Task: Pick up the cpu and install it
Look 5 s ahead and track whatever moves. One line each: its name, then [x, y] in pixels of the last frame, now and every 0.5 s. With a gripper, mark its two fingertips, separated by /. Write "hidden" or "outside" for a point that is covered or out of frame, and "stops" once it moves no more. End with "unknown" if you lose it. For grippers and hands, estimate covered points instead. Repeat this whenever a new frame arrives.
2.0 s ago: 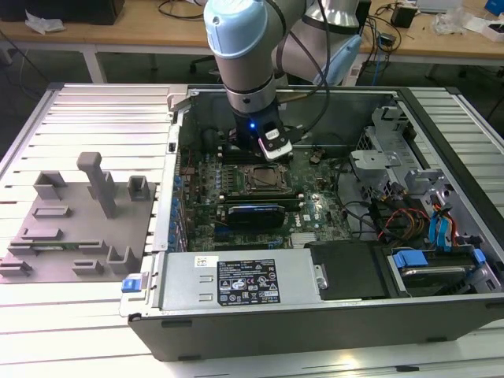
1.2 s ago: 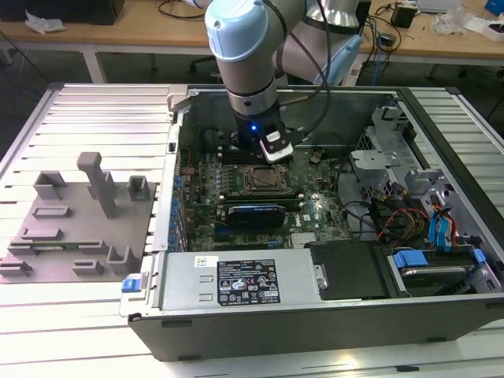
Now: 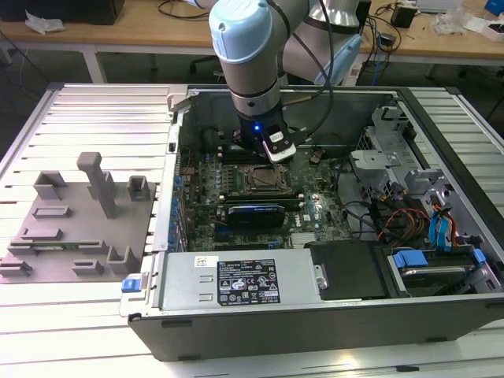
gripper: [271, 162]/[271, 162] [272, 159]/[271, 159] [273, 153]/[272, 153] [273, 159]/[273, 159] [273, 166]/[273, 166] [272, 167]/[272, 167] [267, 168]/[267, 168] [259, 169]/[259, 169] [259, 169]/[259, 169] [265, 169]/[264, 169] [265, 167]/[265, 167]

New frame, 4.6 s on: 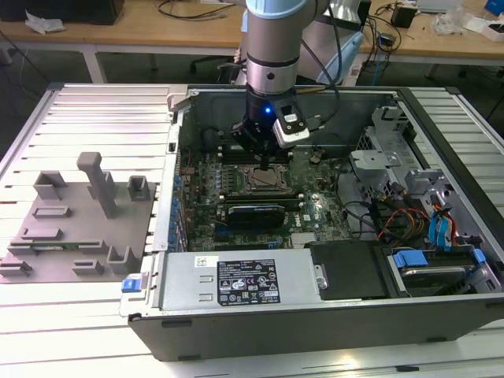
gripper: [265, 169]/[265, 169] [265, 166]/[265, 166] [266, 163]/[266, 163] [268, 162]/[268, 162] [268, 162]/[268, 162] [268, 162]/[268, 162] [268, 163]/[268, 163] [269, 168]/[269, 168] [270, 176]/[270, 176] [271, 182]/[271, 182] [270, 183]/[270, 183]

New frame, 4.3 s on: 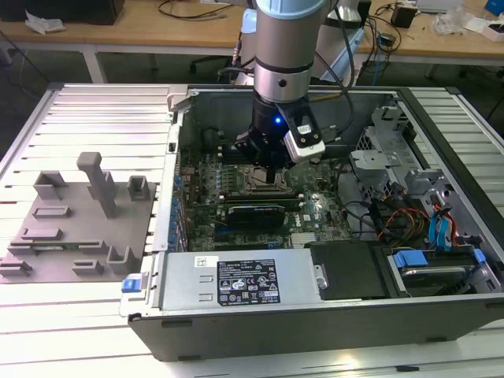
gripper: [271, 181]/[271, 181] [271, 183]/[271, 183] [269, 184]/[268, 184] [267, 184]/[267, 184] [264, 187]/[264, 187] [263, 188]/[263, 188] [262, 189]/[262, 189] [259, 191]/[259, 191] [255, 193]/[255, 193] [253, 191]/[253, 191] [252, 190]/[251, 190]

